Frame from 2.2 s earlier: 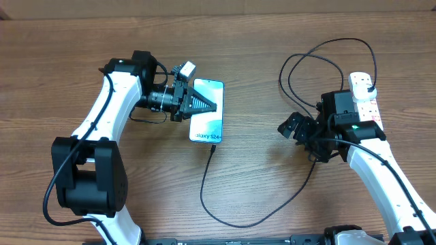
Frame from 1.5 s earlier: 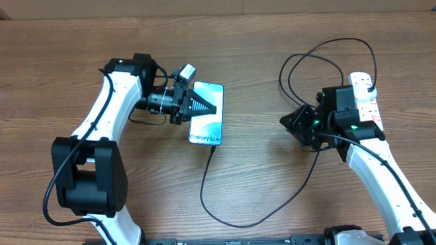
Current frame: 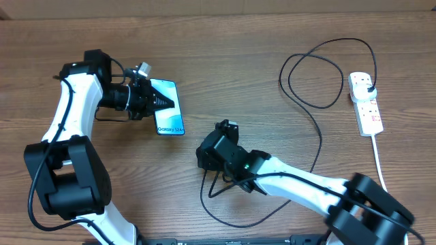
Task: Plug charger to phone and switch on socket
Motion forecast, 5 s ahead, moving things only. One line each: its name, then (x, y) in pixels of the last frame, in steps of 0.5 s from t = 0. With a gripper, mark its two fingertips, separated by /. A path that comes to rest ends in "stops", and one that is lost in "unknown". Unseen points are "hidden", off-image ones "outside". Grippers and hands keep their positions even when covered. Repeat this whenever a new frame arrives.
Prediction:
Galaxy smartphone with blue screen: (167, 107) (169, 108) (172, 109) (173, 109) (172, 109) (172, 104) (182, 106) (197, 113) (212, 121) (232, 134) (236, 137)
black charger cable plug: (213, 148) hidden hidden hidden hidden (225, 142) hidden hidden hidden hidden hidden
robot's left gripper: (173, 104)/(173, 104) (179, 106)/(179, 106) (179, 107)/(179, 106) (179, 107)/(179, 106) (179, 107)/(179, 107) (179, 104)/(179, 104) (181, 92)/(181, 92) (182, 100)/(182, 100) (220, 116)/(220, 116) (242, 131)/(242, 131) (245, 134)/(245, 134)
robot's right gripper: (201, 151)/(219, 154) (213, 155)/(219, 156) (234, 167)/(239, 168) (231, 168)/(240, 171) (236, 169)/(236, 169) (241, 164)/(241, 164) (208, 169)/(208, 169) (219, 172)/(219, 172) (255, 177)/(255, 177) (275, 173)/(275, 173) (274, 172)/(275, 172)

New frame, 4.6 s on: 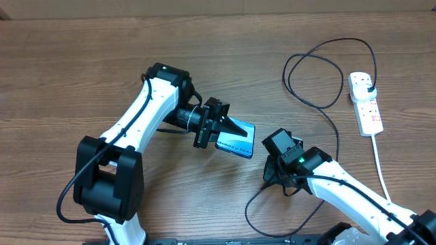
Galaxy smartphone with blue screen: (236, 137) (236, 137) (234, 142) (220, 126) (206, 110) (200, 108) (196, 109) (192, 108) stops
robot's left gripper: (244, 134)/(244, 133) (245, 134)/(245, 134) (243, 140)/(243, 140) (233, 137)/(234, 137) (218, 109)/(218, 109) (206, 103)/(206, 103) (202, 107)/(202, 106) (198, 105)/(198, 105) stops
robot's right gripper: (275, 174)/(275, 174) (274, 172)/(275, 172) (275, 172)/(275, 172) (274, 172)/(274, 172) (244, 172)/(244, 172) (215, 181)/(215, 181) (224, 171)/(235, 170) (226, 166)/(239, 165) (228, 172)/(236, 171) (232, 171)/(240, 170) (231, 177)/(241, 175)

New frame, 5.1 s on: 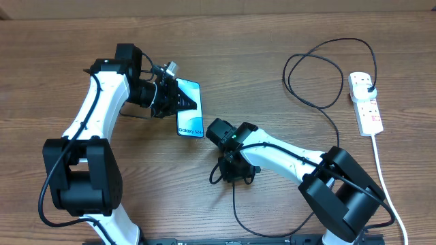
robot's left gripper: (195, 106)/(195, 106) (195, 107)/(195, 106) (193, 109)/(194, 109) (193, 109)/(194, 109) (193, 109)/(194, 109) (193, 109)/(194, 109) (193, 109)/(194, 109) (193, 109)/(194, 109) (193, 109)/(193, 109) (195, 109)/(195, 109) (205, 100)/(205, 99)
robot's right gripper: (232, 178)/(241, 175) (255, 171)/(265, 170) (253, 168)/(263, 168) (251, 163)/(260, 164) (250, 161)/(259, 162) (254, 158)/(260, 159) (254, 159)/(260, 159) (254, 161)/(261, 161) (255, 162)/(258, 162) (256, 164)/(256, 164) (240, 159)/(240, 159)

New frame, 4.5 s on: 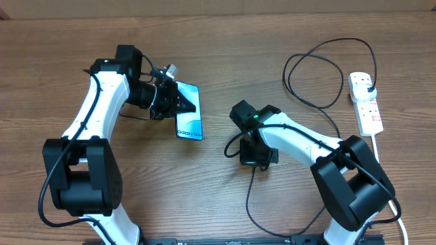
Galaxy smartphone with blue screen: (189, 111) (190, 108) (192, 105) (193, 102) (203, 106) (203, 103) (202, 105) stops
black charger cable plug: hidden hidden hidden (196, 164) (194, 150) (198, 146) (201, 143) stops
robot's left gripper: (195, 109)/(195, 109) (205, 100)/(205, 99) (201, 96)/(201, 96) (201, 97)/(201, 97) (210, 102)/(210, 102) (210, 100)/(210, 99) (210, 102)/(210, 102) stops
robot's right gripper: (256, 164)/(256, 164) (240, 159)/(240, 159) (223, 159)/(223, 159) (199, 174)/(199, 174) (197, 161)/(197, 161) (201, 157)/(201, 157) (203, 154)/(203, 153) stops

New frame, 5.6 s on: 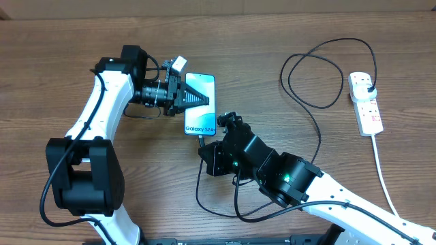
Galaxy smartphone with blue screen: (200, 104) (200, 102) (204, 103) (205, 102) (204, 102) (204, 103) (208, 105) (215, 108) (222, 111) (224, 101) (224, 90)
black charger cable plug: (202, 141) (200, 139) (203, 140) (204, 140) (203, 140) (203, 141) (206, 143) (212, 147) (218, 150) (219, 141) (219, 132)
robot's left gripper: (208, 101)/(208, 101) (209, 99)/(209, 99) (213, 102)/(213, 101) (213, 100)/(213, 100) (213, 101)/(213, 101) (213, 101)/(213, 101) (215, 109)/(215, 109) (220, 102)/(220, 102) (233, 109)/(233, 109) (234, 99)/(234, 99) (232, 85)/(232, 85)
robot's right gripper: (203, 150)/(203, 150) (200, 147)/(200, 147) (203, 149)/(203, 149) (204, 146)/(204, 146) (204, 147)/(204, 147) (204, 147)/(204, 147) (216, 133)/(240, 136) (221, 121)/(235, 124) (215, 123)/(220, 124) (215, 118)/(218, 118) (221, 114)/(222, 117)

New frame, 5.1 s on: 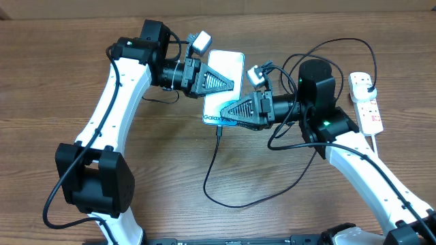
Galaxy smartphone with blue screen: (223, 88) (223, 86) (227, 95) (244, 114) (247, 130) (228, 137) (220, 139) stops
black charger cable plug: (219, 131) (219, 130) (221, 134) (236, 147) (240, 161) (225, 167) (220, 169) (220, 167) stops
robot's left gripper: (232, 85)/(232, 85) (233, 83)/(233, 83) (228, 90)/(234, 86) (184, 96)/(208, 94) (165, 97)/(193, 98) stops
robot's right gripper: (223, 115)/(224, 118) (224, 115)/(224, 115) (225, 117)/(225, 117) (243, 133)/(243, 133) (247, 151)/(247, 151) (227, 158)/(227, 158) (222, 157)/(227, 158) (222, 154)/(228, 155) (220, 153)/(228, 154) (215, 152)/(229, 153) (210, 151)/(230, 152)

